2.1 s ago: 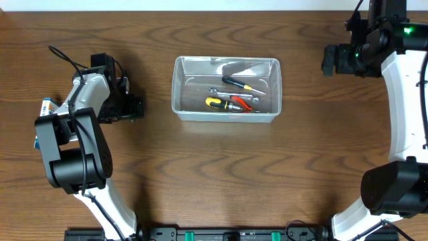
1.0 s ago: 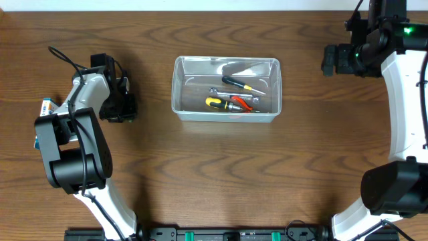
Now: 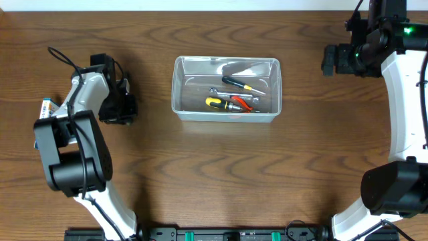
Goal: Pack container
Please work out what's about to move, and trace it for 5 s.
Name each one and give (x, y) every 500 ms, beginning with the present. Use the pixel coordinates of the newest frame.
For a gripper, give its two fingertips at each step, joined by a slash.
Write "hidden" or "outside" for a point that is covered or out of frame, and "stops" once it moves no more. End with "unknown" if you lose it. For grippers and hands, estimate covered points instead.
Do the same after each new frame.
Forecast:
small claw hammer: hidden (218, 54) (226, 73) (229, 94) (225, 94) (227, 100) stops
robot's left gripper: (128, 119)/(130, 119) (162, 76)/(164, 77) (207, 90)/(208, 92) (203, 96)/(211, 111) (176, 59)/(196, 85) (26, 87)/(72, 87) (22, 120)/(59, 111) (10, 93)/(47, 86) (5, 97)/(42, 93) (24, 109)/(56, 104) (32, 115)/(63, 110)

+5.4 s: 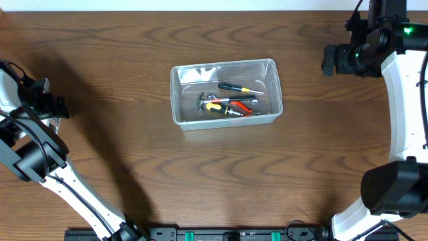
blue and white box: (48, 125) (48, 125) (48, 125) (49, 117) (52, 102) (86, 66) (162, 77) (222, 87) (220, 91) (219, 86) (219, 86)
robot's left gripper: (37, 122)/(67, 117) (39, 122)/(65, 118) (47, 123)/(61, 121) (52, 122)/(57, 121) (55, 118)/(59, 118) (110, 48)/(114, 50) (216, 53)/(218, 57) (228, 81)/(233, 92) (225, 77)/(232, 92) (168, 31)/(191, 57) (83, 34)/(123, 43)
robot's right gripper: (323, 67)/(359, 68) (323, 69)/(359, 70) (323, 69)/(359, 71) (323, 69)/(359, 71) (323, 69)/(359, 71) (327, 58)/(363, 64) (371, 63)/(404, 83) (367, 71)/(400, 89) (363, 73)/(399, 85) (354, 68)/(391, 75) (321, 55)/(355, 49)

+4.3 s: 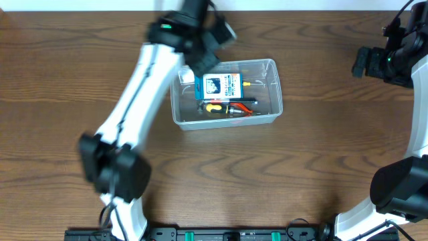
robot's left gripper: (196, 43)/(208, 63) (118, 27)/(153, 44) (73, 49)/(116, 54) (88, 123)/(130, 126) (92, 137)/(134, 139) stops
robot's right gripper: (354, 69)/(391, 77) (338, 51)/(374, 48) (328, 54)/(366, 48) (319, 117)/(356, 112) (314, 135)/(349, 132) (314, 134)/(349, 132) (325, 139)/(368, 134) (306, 131)/(345, 123) (300, 139)/(337, 131) stops

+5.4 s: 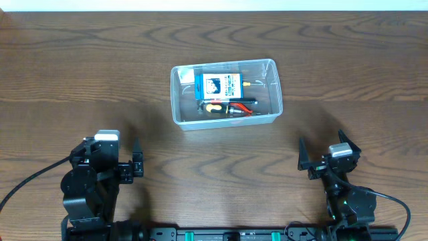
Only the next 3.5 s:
robot's left gripper: (93, 137)/(134, 139) (99, 144)/(140, 148) (123, 127)/(160, 137) (127, 131)/(163, 140) (119, 135)/(154, 136) stops

